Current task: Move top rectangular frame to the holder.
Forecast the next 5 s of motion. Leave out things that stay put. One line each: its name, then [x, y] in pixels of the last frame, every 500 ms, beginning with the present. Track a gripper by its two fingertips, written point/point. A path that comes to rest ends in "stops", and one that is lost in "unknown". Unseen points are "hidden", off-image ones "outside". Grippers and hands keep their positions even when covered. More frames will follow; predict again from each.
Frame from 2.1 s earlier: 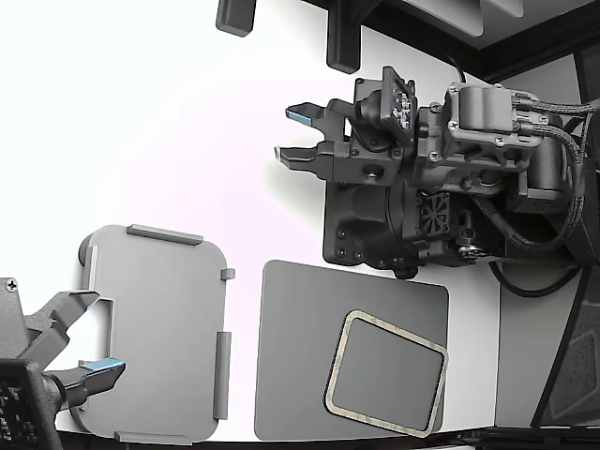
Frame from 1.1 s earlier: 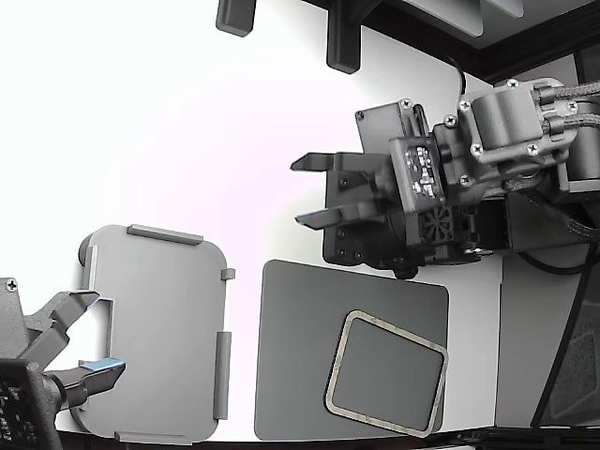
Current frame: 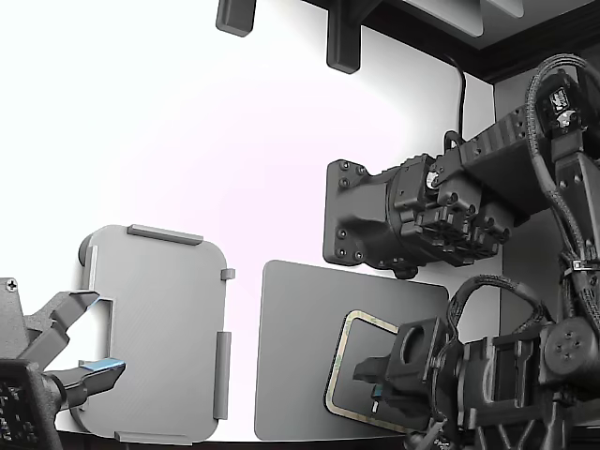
tan rectangular frame: [387, 374] [387, 374] [387, 374] [387, 374] [387, 374] [387, 374] [387, 373] [383, 383] [374, 418] [316, 420] [233, 378]
right gripper: [353, 377]/[374, 410] [342, 382]/[365, 406] [330, 375]/[353, 395] [322, 375]/[345, 390] [321, 375]/[343, 386] [324, 376]/[339, 383] [327, 376]/[335, 381] [324, 376]/[331, 381] [317, 377]/[324, 384] [282, 336]/[286, 344] [223, 268]/[224, 277]

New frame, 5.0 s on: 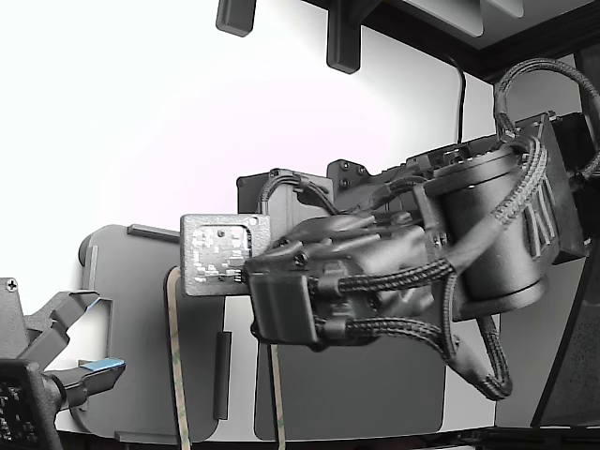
tan rectangular frame: [228, 375] [172, 354] [165, 343] [165, 339] [162, 336] stops
right gripper: [218, 263]/[219, 272] [171, 244]/[171, 252] [166, 235]/[166, 243] [168, 232]/[167, 241] [169, 232]/[168, 240] [169, 230]/[168, 238] [167, 231]/[166, 239] [166, 233]/[165, 241] [164, 234]/[163, 242] [163, 234]/[162, 245] [163, 234]/[162, 247]

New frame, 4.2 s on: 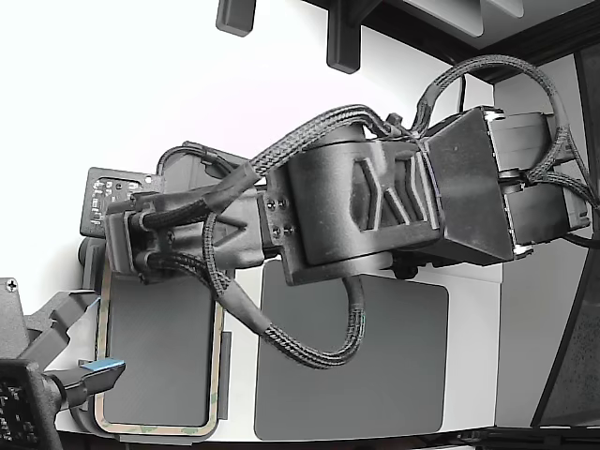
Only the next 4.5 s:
right gripper: [163, 234]/[162, 243] [163, 234]/[162, 246] [162, 234]/[161, 248] [162, 233]/[161, 251] [162, 229]/[160, 252] [161, 225]/[160, 253] [187, 153]/[177, 190] [231, 66]/[214, 112] [274, 98]/[265, 142] [280, 125]/[274, 168]

